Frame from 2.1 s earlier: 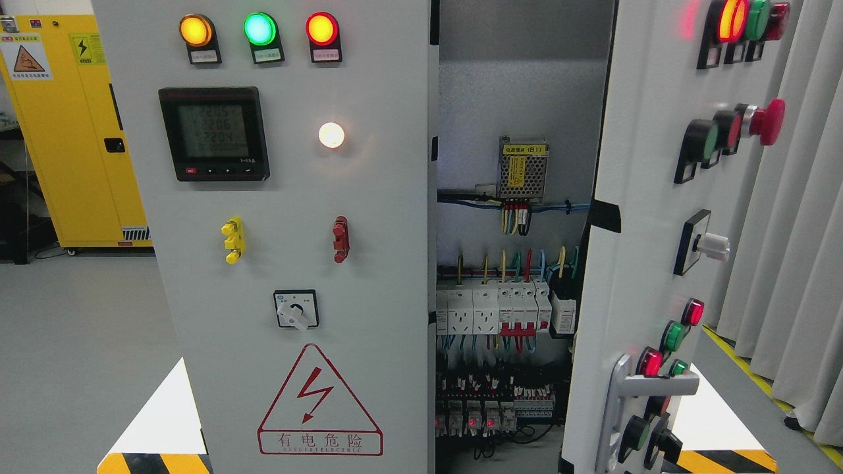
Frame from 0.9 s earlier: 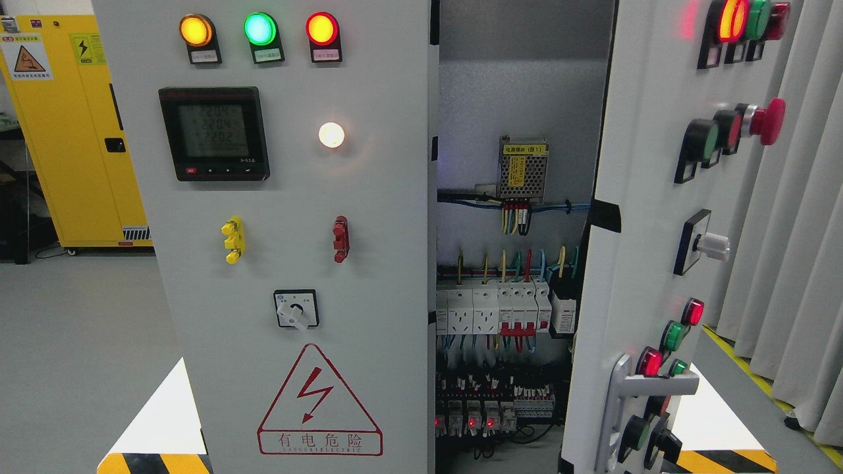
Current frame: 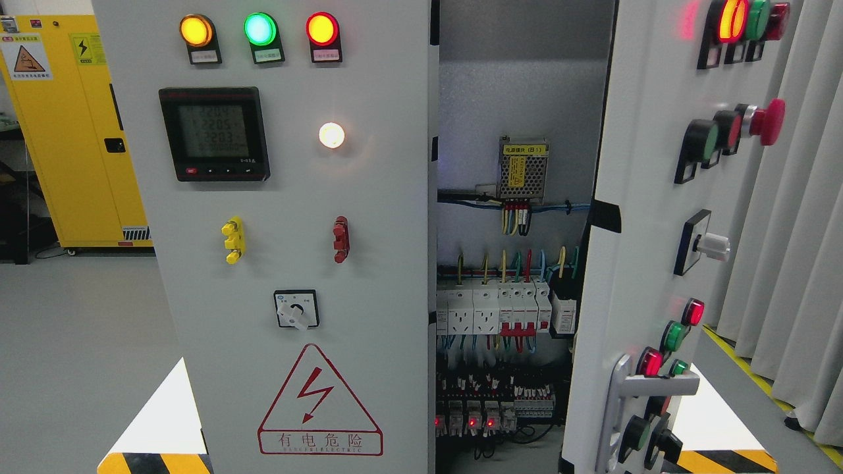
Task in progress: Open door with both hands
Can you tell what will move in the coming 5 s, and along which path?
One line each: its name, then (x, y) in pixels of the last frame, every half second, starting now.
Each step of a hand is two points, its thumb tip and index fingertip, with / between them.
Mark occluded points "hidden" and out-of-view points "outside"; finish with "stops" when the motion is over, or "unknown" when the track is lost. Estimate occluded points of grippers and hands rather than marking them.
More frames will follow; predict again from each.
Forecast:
grey cabinet door with buttons and handle: (666, 226) (666, 226) (666, 226) (666, 226) (666, 226) (666, 226) (669, 227) (685, 228) (700, 229) (724, 232) (756, 237)
left robot hand: outside outside outside outside (345, 319)/(448, 274) (419, 274)/(512, 244) (488, 238)/(573, 219) (542, 234)/(620, 219) (596, 231)/(667, 220) (661, 239)/(731, 230) (734, 257)/(806, 247)

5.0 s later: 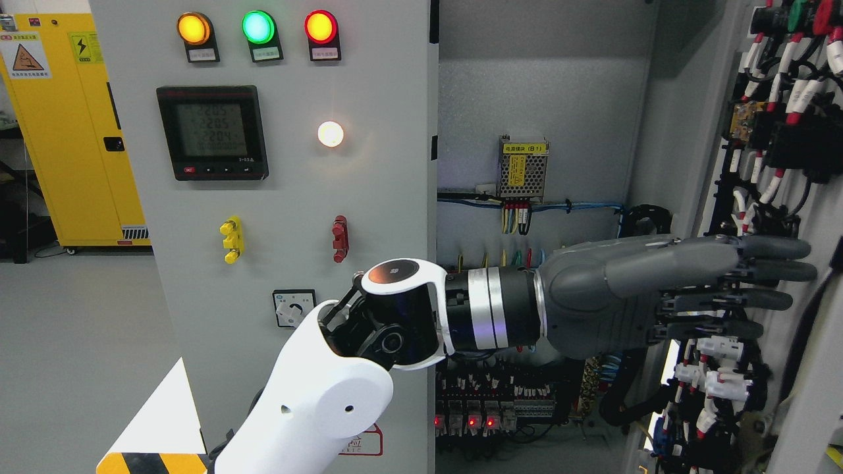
grey cabinet door with buttons and handle: (756, 237) (768, 248) (772, 250) stops
left robot hand: (735, 257)/(807, 248) (830, 270)/(842, 246) (842, 278)/(842, 250) (842, 275)/(842, 242) (842, 275)/(842, 248) (704, 349)/(726, 312) (564, 424)/(609, 377) outside outside outside outside

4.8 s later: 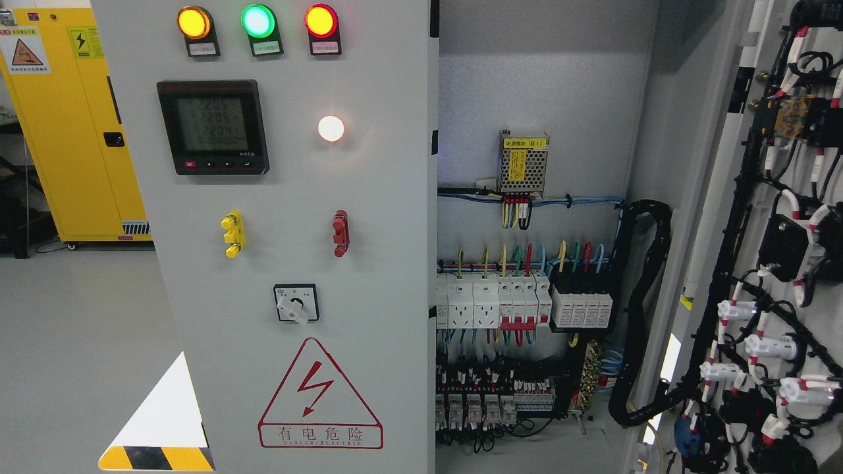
right robot hand: outside outside outside outside outside (479, 473)/(501, 415) (464, 427)/(488, 368) (446, 361)/(475, 305) (441, 312)/(474, 267) (439, 296)/(469, 254) (435, 291)/(459, 249)

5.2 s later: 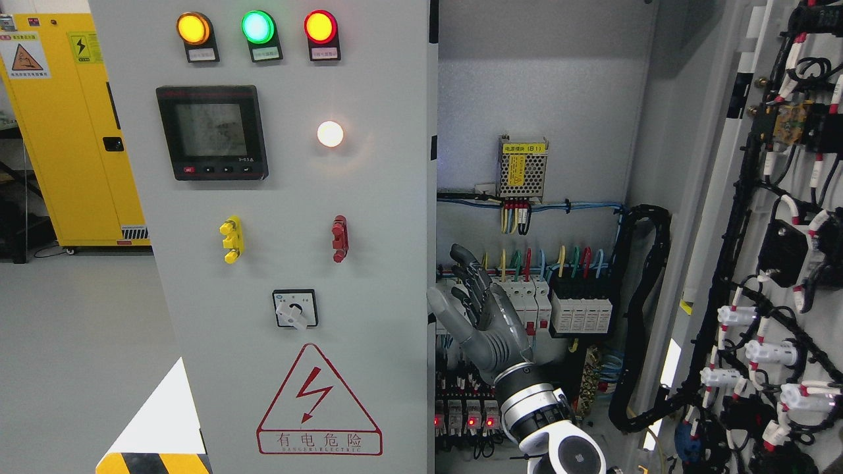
grey cabinet door with meter and warning sign: (279, 229) (279, 229) (279, 229) (279, 229) (278, 229) (271, 229) (258, 229) (102, 227) (76, 253) stops
right robot hand: (433, 288)/(454, 248) (434, 284)/(450, 243) (433, 278)/(441, 237) (435, 273)/(435, 235) (433, 275)/(423, 235) (437, 279)/(414, 236) (444, 280)/(406, 236) (462, 291)/(410, 243) (407, 359)/(352, 312) (324, 463)/(271, 408) outside

